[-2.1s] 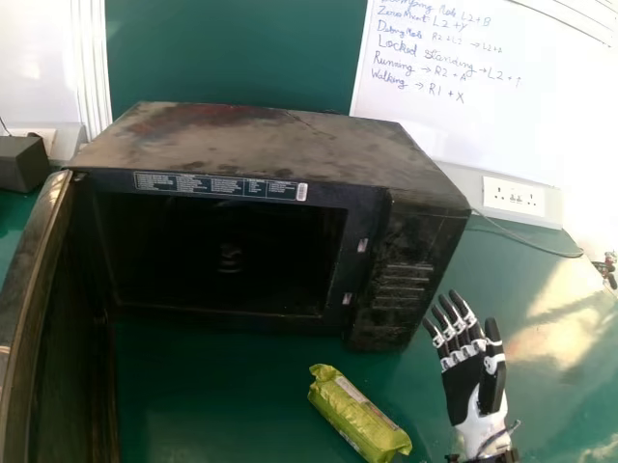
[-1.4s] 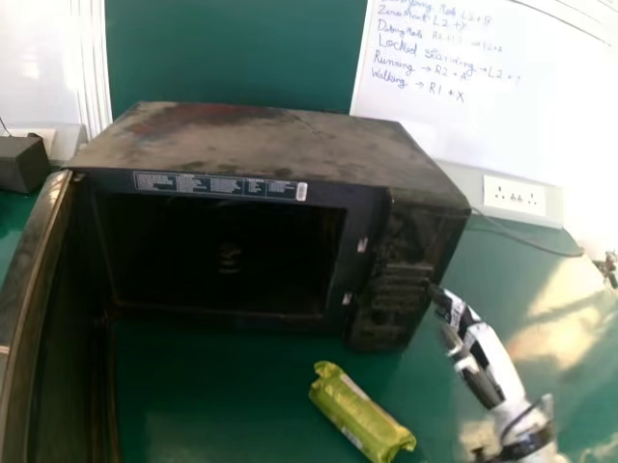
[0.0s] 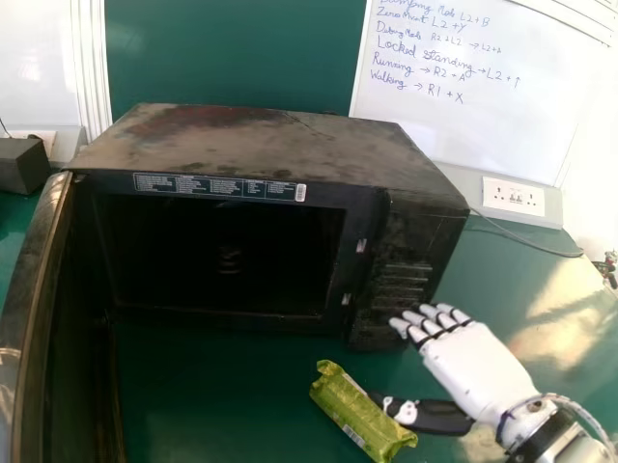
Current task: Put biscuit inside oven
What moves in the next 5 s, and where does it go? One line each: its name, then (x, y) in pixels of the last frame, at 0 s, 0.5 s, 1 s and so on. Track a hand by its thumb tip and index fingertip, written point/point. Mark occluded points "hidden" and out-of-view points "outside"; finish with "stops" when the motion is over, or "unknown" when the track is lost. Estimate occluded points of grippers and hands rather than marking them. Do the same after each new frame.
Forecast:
green biscuit packet: (362, 412) (362, 412) (362, 412) (362, 412) (362, 412) (362, 411) (362, 411) (360, 410) (355, 408) (333, 402) (301, 390)
right robot hand: (368, 395)/(390, 321) (358, 409)/(380, 340) (347, 423)/(370, 358) (340, 434)/(362, 373) (339, 439)/(359, 379) (341, 436)/(360, 382) (342, 429)/(364, 385) (342, 421)/(370, 388) (337, 413)/(371, 389) (319, 402)/(354, 382) (290, 385)/(326, 367)

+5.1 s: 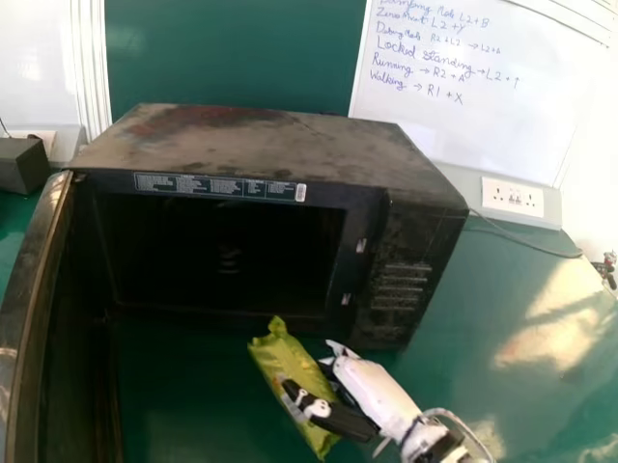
green biscuit packet: (295, 388) (255, 369) (232, 345) (219, 307) (223, 274) (229, 257) (239, 248) (241, 250) stops
right robot hand: (284, 382)/(320, 364) (243, 363)/(281, 342) (218, 340)/(257, 318) (207, 301)/(245, 283) (209, 268)/(246, 253) (215, 252)/(252, 238) (224, 241)/(260, 230) (227, 242)/(262, 231) stops

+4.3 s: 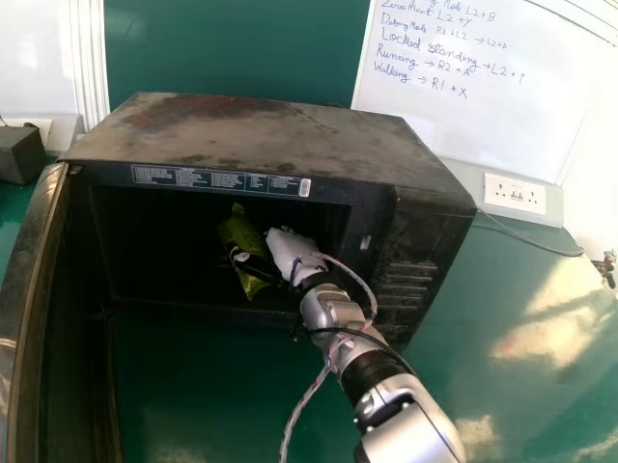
green biscuit packet: (244, 251) (244, 251) (244, 251) (235, 249) (213, 255) (209, 257) (209, 257) (209, 257) (211, 257) (212, 258) (211, 262)
right robot hand: (230, 246)/(265, 234) (229, 245)/(264, 234) (228, 244)/(263, 234) (222, 245)/(258, 232) (221, 247)/(254, 227) (219, 246)/(251, 224) (220, 243)/(250, 217) (222, 239)/(250, 209) (228, 246)/(254, 211) (260, 272)/(274, 231) (300, 309)/(303, 256)

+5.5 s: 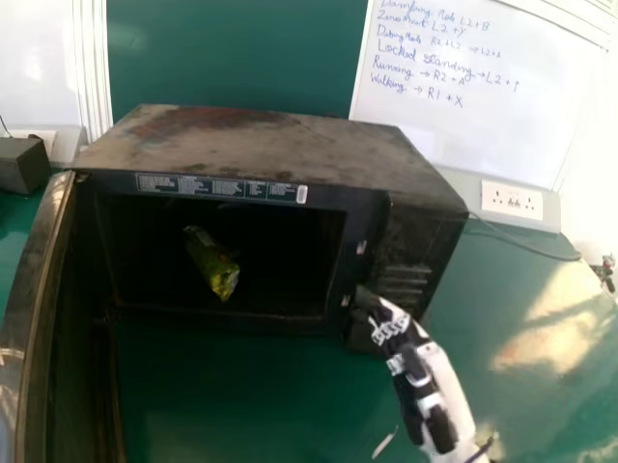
black microwave oven door: (59, 366) (59, 366) (64, 367) (84, 369) (96, 369) (106, 369) (148, 356) (192, 326) (212, 301) (216, 282) (219, 263)
left robot hand: outside outside outside (14, 461)/(46, 389) (30, 461)/(63, 384) (53, 461)/(88, 382) (95, 461)/(132, 370) (144, 461)/(179, 344) (183, 446)/(216, 328) (213, 417)/(247, 319) (244, 389)/(278, 310)
right robot hand: (392, 337)/(357, 288) (482, 354)/(437, 321) (514, 353)/(470, 336) (533, 345)/(486, 333) (532, 336)/(489, 325) (526, 339)/(486, 325) (522, 340)/(484, 326) (517, 340)/(481, 325) (513, 340)/(479, 324) stops

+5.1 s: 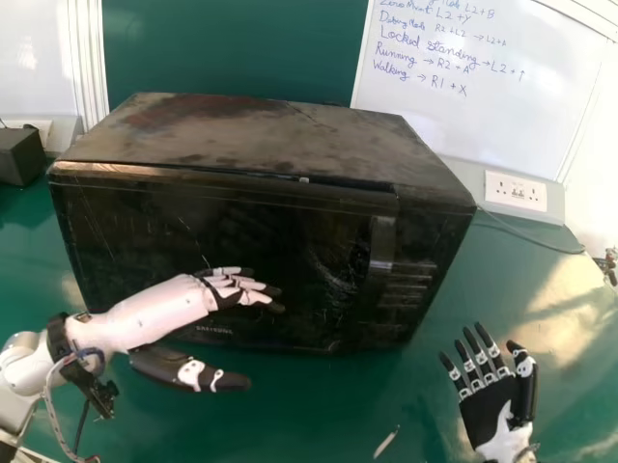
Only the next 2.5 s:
left robot hand: (250, 383)/(284, 309) (260, 367)/(294, 300) (273, 356)/(302, 290) (225, 407)/(263, 322) (115, 446)/(159, 335) (37, 447)/(78, 329)

